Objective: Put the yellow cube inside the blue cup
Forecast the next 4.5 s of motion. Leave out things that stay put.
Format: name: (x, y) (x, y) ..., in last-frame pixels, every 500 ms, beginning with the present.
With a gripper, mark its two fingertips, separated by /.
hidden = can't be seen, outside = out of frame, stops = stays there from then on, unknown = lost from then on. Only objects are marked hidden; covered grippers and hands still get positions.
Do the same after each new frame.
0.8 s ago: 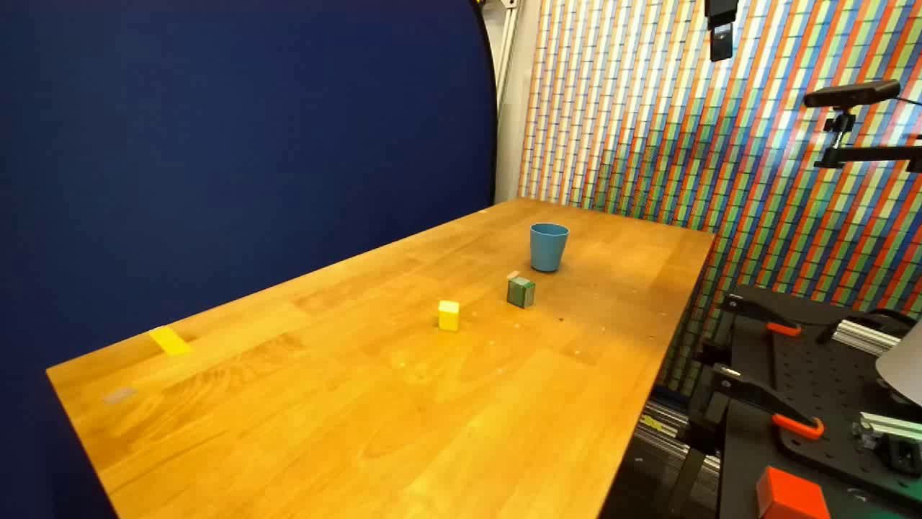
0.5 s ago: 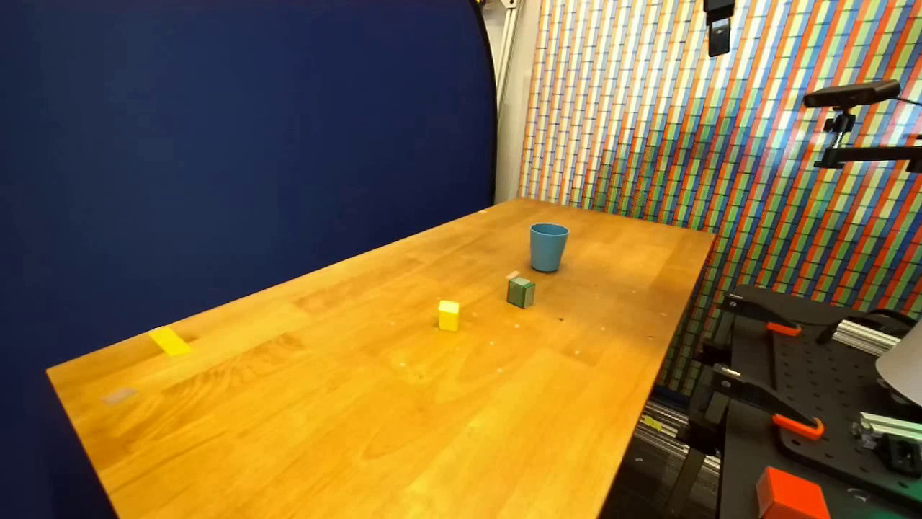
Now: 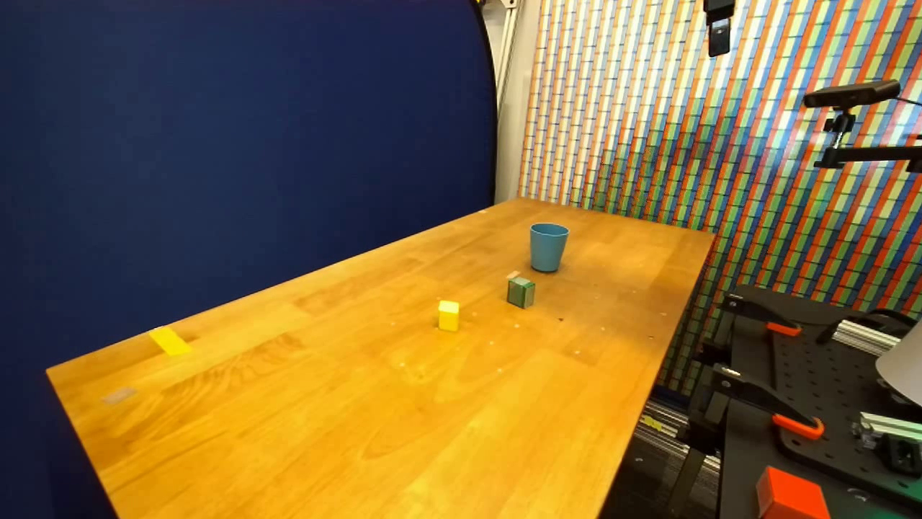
robot gripper: (717, 56)/(720, 50) (642, 139)/(646, 124) (567, 221)/(571, 198) (519, 277)/(523, 252) (488, 316)/(491, 292) (466, 340)/(466, 315) (456, 342)/(455, 324) (468, 323)/(468, 310) (506, 279)/(509, 268) (543, 235)/(550, 226)

